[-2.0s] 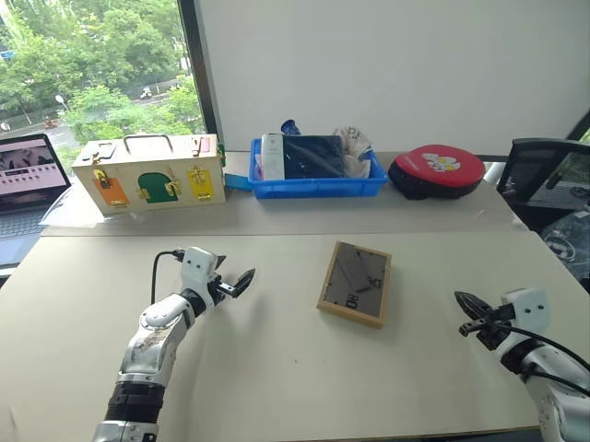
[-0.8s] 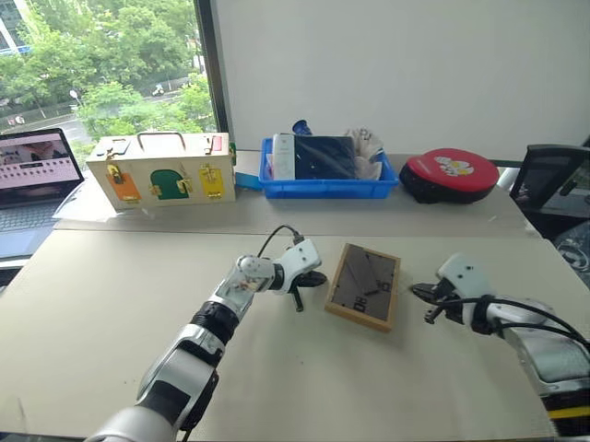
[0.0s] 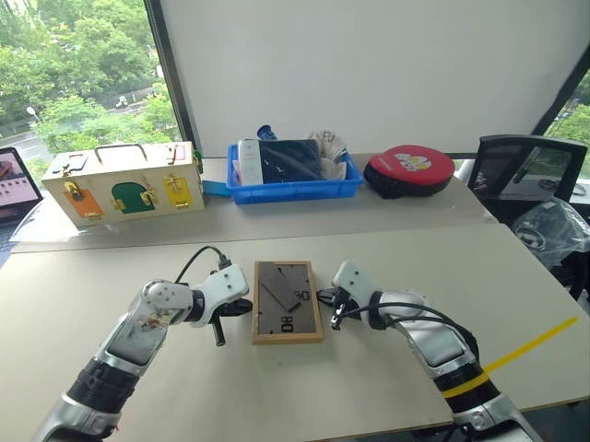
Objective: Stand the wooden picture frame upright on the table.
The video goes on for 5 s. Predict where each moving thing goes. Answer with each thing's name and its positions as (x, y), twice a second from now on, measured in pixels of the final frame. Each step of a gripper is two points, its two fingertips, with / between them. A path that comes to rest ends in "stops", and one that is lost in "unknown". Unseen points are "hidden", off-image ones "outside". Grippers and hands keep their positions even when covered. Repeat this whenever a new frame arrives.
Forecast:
wooden picture frame: (286, 302) (282, 306) (290, 304) (297, 303) (304, 304) (304, 300) (301, 256) (317, 257) (317, 266) (327, 275) (330, 279)
left gripper: (250, 303)/(254, 307) (226, 307)/(230, 310) (224, 285)/(231, 288) (265, 310)/(275, 310) (290, 315)/(299, 311) (287, 316)/(294, 313) (282, 275)/(288, 270) (296, 274)/(301, 268) (296, 281)/(301, 276) (305, 289)/(310, 285) (308, 292)/(314, 288)
right gripper: (319, 292)/(316, 295) (323, 292)/(320, 295) (349, 286)/(347, 289) (356, 302)/(353, 305) (340, 297)/(337, 300) (338, 295)/(335, 299) (365, 259)/(363, 262) (361, 233)/(358, 260) (391, 217)/(384, 248) (362, 214)/(358, 222) (332, 243)/(326, 253)

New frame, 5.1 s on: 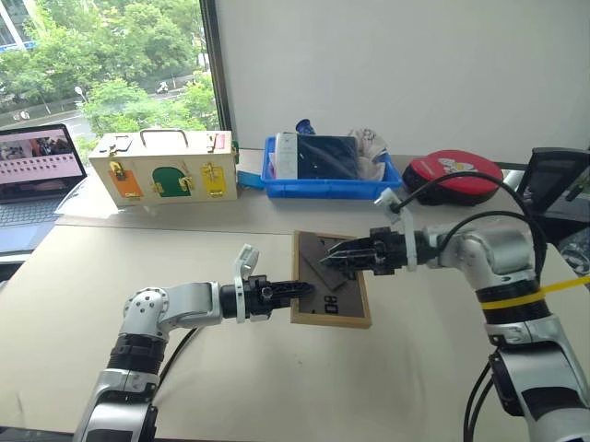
wooden picture frame: (330, 279) (329, 275) (324, 267) (328, 265) (326, 263) (326, 254) (323, 234) (322, 234) (319, 244) (317, 252) (322, 253)
left gripper: (309, 293)/(314, 288) (307, 288)/(313, 283) (301, 280)/(307, 275) (304, 279)/(311, 270) (304, 283)/(313, 267) (284, 272)/(293, 258) (258, 258)/(263, 253) (246, 250)/(251, 248) (249, 251)/(253, 249) stops
right gripper: (327, 250)/(320, 262) (331, 259)/(332, 287) (363, 229)/(359, 264) (363, 219)/(361, 249) (345, 222)/(350, 242) (337, 230)/(340, 244) (330, 248)/(327, 257) (330, 263)/(325, 270) (329, 271)/(322, 278) (329, 278)/(322, 287) (349, 284)/(339, 298)

